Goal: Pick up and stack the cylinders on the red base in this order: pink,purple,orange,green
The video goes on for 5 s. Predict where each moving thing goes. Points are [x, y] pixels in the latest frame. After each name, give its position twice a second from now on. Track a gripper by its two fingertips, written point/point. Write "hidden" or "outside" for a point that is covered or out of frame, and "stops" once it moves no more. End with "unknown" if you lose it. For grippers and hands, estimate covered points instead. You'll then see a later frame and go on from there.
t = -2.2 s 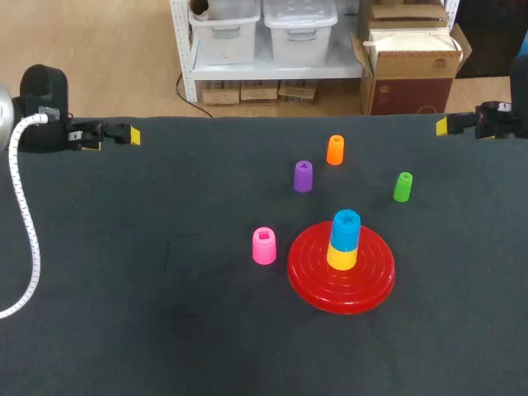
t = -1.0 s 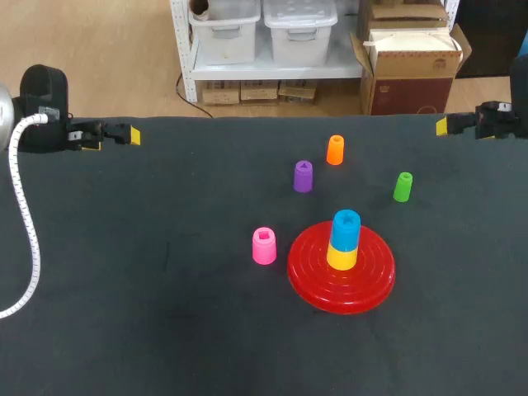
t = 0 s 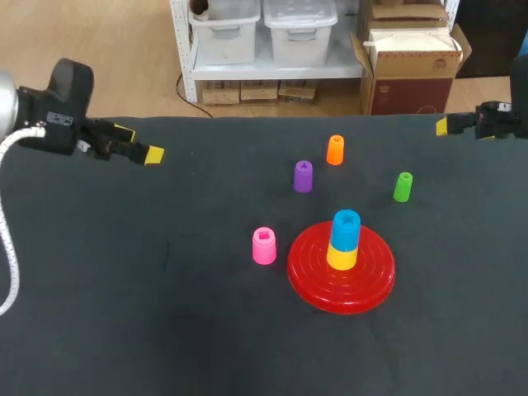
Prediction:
robot's left gripper: [131, 140]/[158, 157] [138, 139]/[143, 172] [150, 139]/[138, 179] [157, 137]/[139, 173] stops
robot's right gripper: [440, 131]/[477, 134] [440, 131]/[477, 134] [440, 131]/[477, 134] [440, 131]/[477, 134] [440, 131]/[477, 134] [384, 127]/[417, 116] [316, 183]/[333, 155] [292, 236]/[293, 196] [279, 250]/[276, 209] [270, 256]/[269, 216] [264, 247]/[264, 220]

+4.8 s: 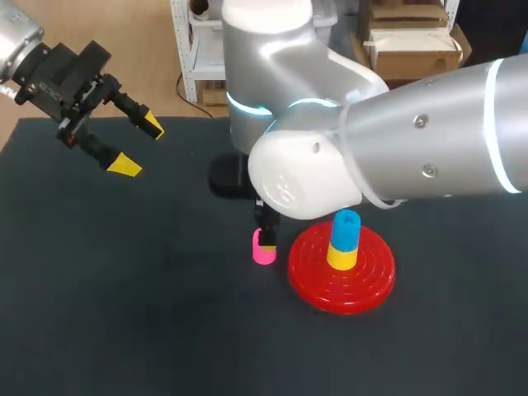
pink cylinder: [264, 246] [263, 245] [276, 200] [337, 167] [351, 168] [355, 176] [352, 188] [349, 200] [348, 208] [350, 213] [351, 217]
robot's right gripper: [268, 248]/[268, 218] [262, 242]/[263, 227] [274, 196]/[278, 182] [338, 158]/[342, 145] [359, 162]/[363, 148] [365, 172]/[367, 158] [352, 180]/[352, 166] [344, 191]/[344, 176] [344, 198]/[344, 183] [349, 202]/[349, 186] [350, 213]/[351, 198]

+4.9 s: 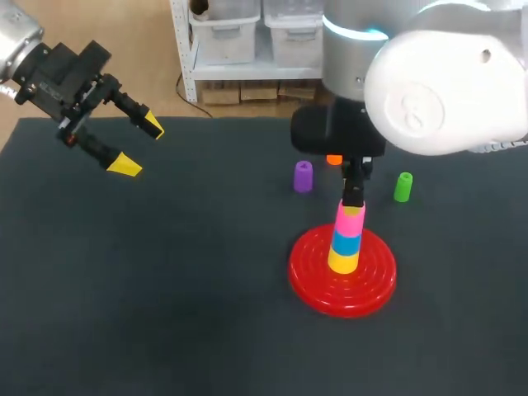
robot's right gripper: [351, 211]/[351, 196] [346, 201]/[346, 181] [372, 164]/[370, 122] [376, 140]/[378, 101] [366, 133]/[366, 98] [355, 137]/[353, 104] [333, 145]/[327, 113] [311, 162]/[305, 132] [311, 173]/[305, 145] [313, 178]/[308, 149] [308, 184]/[303, 154]

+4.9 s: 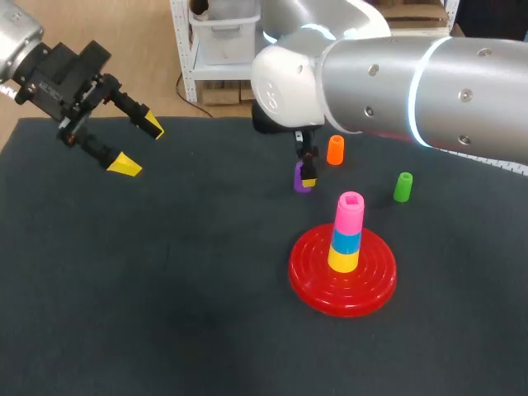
purple cylinder: [303, 177] [304, 179] [304, 181] [304, 178] [303, 177] [303, 177] [304, 177] [312, 148] [333, 127] [357, 157] [369, 187]
robot's right gripper: [309, 183]/[303, 153] [309, 177]/[307, 164] [310, 171]/[309, 167] [311, 177]/[308, 151] [311, 177]/[307, 145] [307, 181]/[305, 149] [307, 174]/[307, 163] [310, 140]/[309, 128] [341, 109]/[338, 96] [362, 154]/[356, 140] [381, 188]/[376, 169]

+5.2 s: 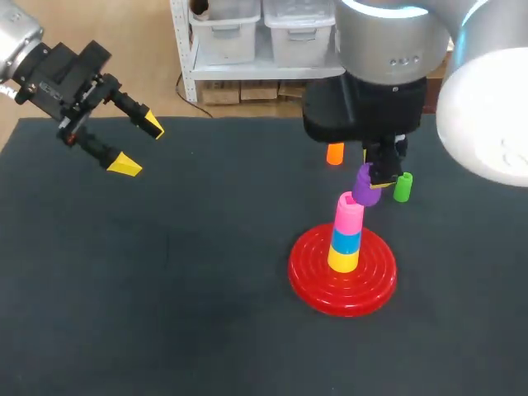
purple cylinder: [368, 184] [365, 180] [360, 194] [356, 193] [353, 192] [353, 195] [353, 198] [353, 193] stops
robot's right gripper: [378, 182]/[373, 163] [376, 176]/[371, 159] [368, 190]/[364, 174] [365, 189]/[362, 173] [359, 185]/[355, 169] [364, 193]/[361, 178] [357, 197]/[354, 180] [386, 173]/[388, 130] [413, 146]/[425, 108] [366, 135]/[374, 103] [342, 134]/[348, 107]

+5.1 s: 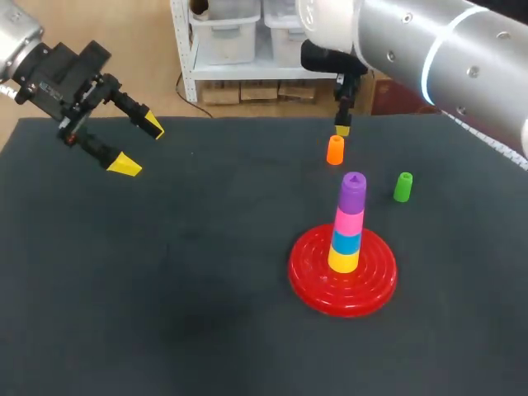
orange cylinder: [335, 150] [335, 150] [335, 150] [335, 150] [335, 150] [335, 150] [336, 151] [337, 119] [338, 85] [357, 110] [361, 114]
robot's right gripper: [343, 133]/[349, 106] [346, 134]/[352, 107] [344, 142]/[349, 114] [340, 155]/[346, 128] [340, 153]/[346, 132] [338, 153]/[343, 133] [339, 148]/[341, 140] [341, 116]/[343, 107] [347, 75]/[344, 67] [365, 97]/[361, 90] [369, 104]/[364, 95]

